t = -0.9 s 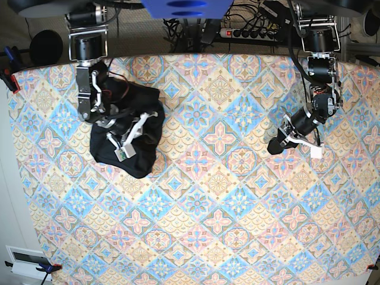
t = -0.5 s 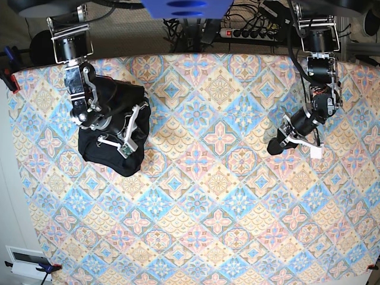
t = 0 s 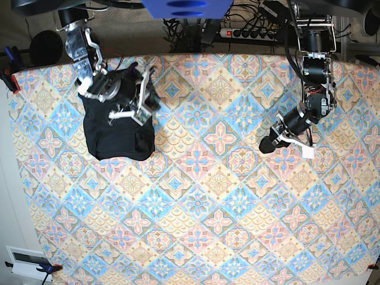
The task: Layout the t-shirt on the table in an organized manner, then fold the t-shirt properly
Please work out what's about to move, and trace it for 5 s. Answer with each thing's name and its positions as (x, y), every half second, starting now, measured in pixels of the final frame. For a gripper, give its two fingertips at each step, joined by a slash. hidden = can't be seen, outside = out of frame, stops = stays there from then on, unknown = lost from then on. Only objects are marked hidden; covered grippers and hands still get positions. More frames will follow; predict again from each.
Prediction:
black t-shirt: (118, 117) (118, 117) (114, 121) (111, 124) (107, 128) stops
robot's left gripper: (263, 153)/(262, 153) (263, 153)/(262, 153) (262, 153)/(262, 153) (262, 152)/(262, 152) (267, 151)/(267, 151) (296, 121)/(296, 121) (331, 62)/(331, 62) (327, 24)/(327, 24) (278, 10)/(278, 10) (248, 11)/(248, 11) (229, 19)/(229, 19)
robot's right gripper: (154, 106)/(154, 106) (147, 93)/(147, 93) (140, 106)/(140, 106) (136, 114)/(136, 114) (143, 109)/(143, 109) (134, 84)/(134, 84) (115, 55)/(115, 55) (112, 25)/(112, 25) (129, 7)/(129, 7) (139, 9)/(139, 9) (128, 18)/(128, 18)

